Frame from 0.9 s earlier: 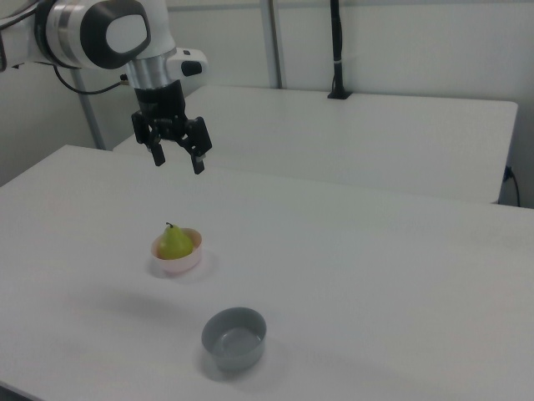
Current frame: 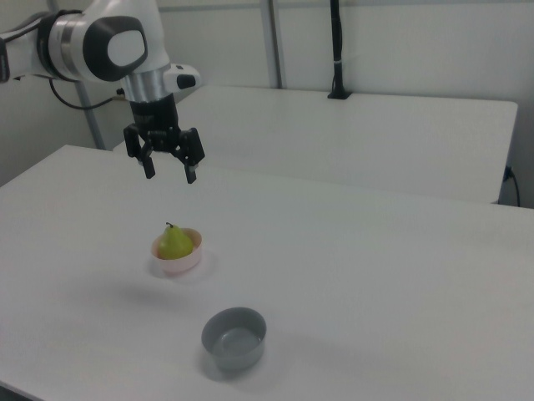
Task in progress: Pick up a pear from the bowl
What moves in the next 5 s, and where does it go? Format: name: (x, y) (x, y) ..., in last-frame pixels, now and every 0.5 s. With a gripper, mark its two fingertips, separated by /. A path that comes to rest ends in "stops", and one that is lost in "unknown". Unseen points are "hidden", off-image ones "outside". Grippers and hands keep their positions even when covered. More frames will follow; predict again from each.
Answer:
green pear: (175, 245) (175, 245) (175, 245) (175, 245) (174, 237) (169, 219) (165, 201) (205, 220) (247, 240) (267, 251) (268, 254)
gripper: (192, 181)/(154, 177) (188, 210)/(151, 209) (192, 233)/(157, 233) (190, 241)/(158, 241) (191, 241)/(159, 241) (187, 242)/(161, 242) (177, 201)/(149, 201) (248, 208)/(221, 205) (277, 243)/(251, 240) (282, 246)/(248, 243) (233, 194)/(201, 190)

